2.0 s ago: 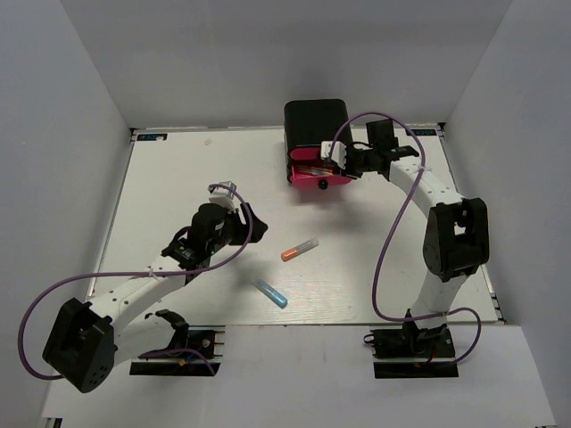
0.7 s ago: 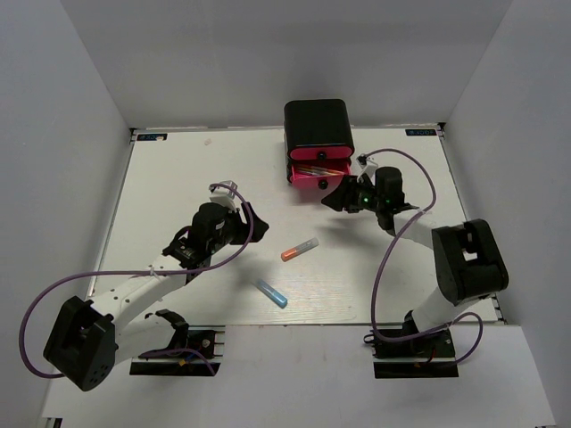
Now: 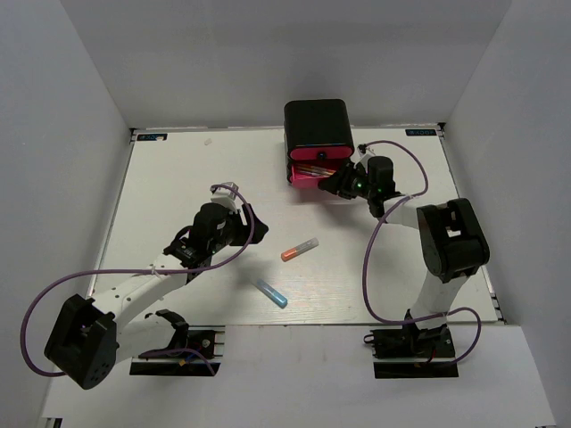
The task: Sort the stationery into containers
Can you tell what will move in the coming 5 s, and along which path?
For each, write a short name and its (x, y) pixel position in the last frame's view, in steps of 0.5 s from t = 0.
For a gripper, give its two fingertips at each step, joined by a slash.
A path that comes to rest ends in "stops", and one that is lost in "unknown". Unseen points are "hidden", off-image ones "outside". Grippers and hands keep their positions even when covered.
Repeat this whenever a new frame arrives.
pink middle drawer: (320, 173) (319, 163) (317, 155) stops
pink bottom drawer: hidden (316, 167) (316, 167) (316, 167) (316, 167) (316, 167) (316, 167) (317, 166) (319, 181) stops
robot's left gripper: (248, 227)/(267, 227) (248, 228)/(267, 227) (251, 227)/(270, 227) (253, 224)/(271, 224) (253, 227)/(271, 226) (255, 224)/(273, 223) (257, 224)/(276, 223) (258, 221)/(277, 221) (259, 219)/(277, 219) (257, 217)/(275, 216) (250, 226)/(271, 222)
robot's right gripper: (320, 183)/(327, 185) (319, 174)/(325, 176) (317, 167)/(323, 169) (318, 180)/(328, 184) (323, 190)/(325, 192) (318, 185)/(324, 191) (317, 180)/(323, 186) (316, 175)/(320, 180) (319, 190)/(324, 194) (318, 200)/(331, 210) (316, 221)/(322, 204)

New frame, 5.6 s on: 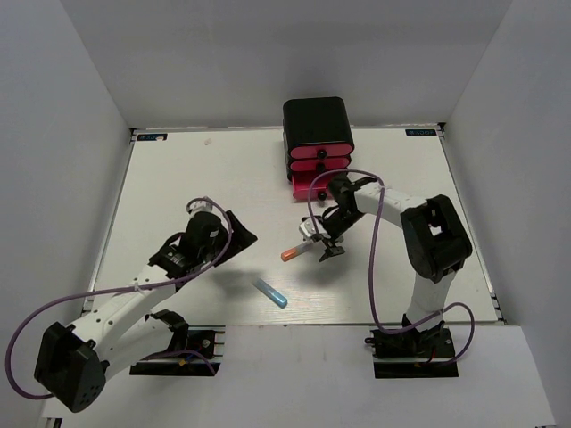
orange highlighter: (300, 250) (301, 252) (299, 246) (308, 193) (321, 177) (323, 179) stops
blue highlighter: (269, 292) (269, 292) (269, 292) (269, 292) (269, 292) (269, 292) (270, 292) (274, 289) (287, 261) (307, 199) (315, 180)
robot's left gripper: (235, 250)/(255, 237) (237, 263)/(256, 248) (240, 267)/(259, 251) (245, 276)/(263, 258) (251, 280)/(269, 262) (252, 283)/(271, 264) (257, 284)/(275, 267) (270, 284)/(275, 280) (280, 252)/(286, 248) (301, 197)/(305, 191) (308, 174)/(310, 168)
robot's right gripper: (319, 261)/(304, 241) (311, 257)/(300, 239) (306, 245)/(303, 239) (319, 186)/(318, 179) (328, 180)/(328, 174) (329, 180)/(329, 171) (330, 178)/(332, 165) (333, 177)/(346, 151) (338, 185)/(351, 165) (347, 181)/(361, 163) (355, 181)/(369, 165)

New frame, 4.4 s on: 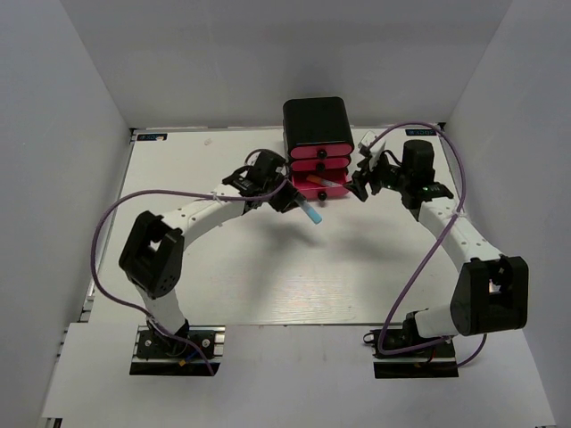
blue highlighter: (304, 207) (314, 181) (317, 180) hidden hidden hidden hidden hidden hidden hidden hidden
pink bottom drawer: (319, 184) (319, 184) (319, 184) (319, 184) (319, 184) (319, 184) (319, 184) (319, 183) (319, 182) (318, 174) (318, 170)
robot's left gripper: (298, 203)/(302, 198) (305, 179)/(308, 173) (309, 180)/(310, 174) (310, 182)/(312, 166) (306, 168)/(306, 167) (256, 227)/(266, 219) (240, 232)/(253, 221) (237, 234)/(250, 222) stops
robot's right gripper: (343, 184)/(357, 165) (353, 181)/(367, 164) (355, 184)/(369, 168) (355, 188)/(368, 171) (353, 190)/(353, 190) (327, 219)/(341, 211) (319, 196)/(332, 200) (318, 191)/(328, 195) (319, 193)/(325, 195) (318, 183)/(324, 185) (318, 177)/(324, 181)

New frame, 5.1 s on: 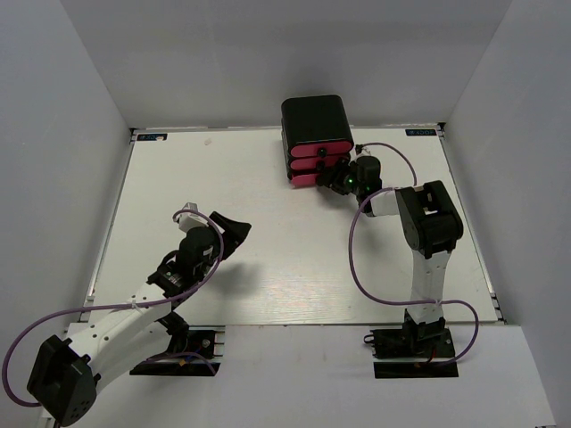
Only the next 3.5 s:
robot's right gripper: (317, 177)/(325, 181) (326, 185)/(330, 188) (332, 186)/(335, 187) (326, 189)/(328, 190) (318, 183)/(326, 189) stops

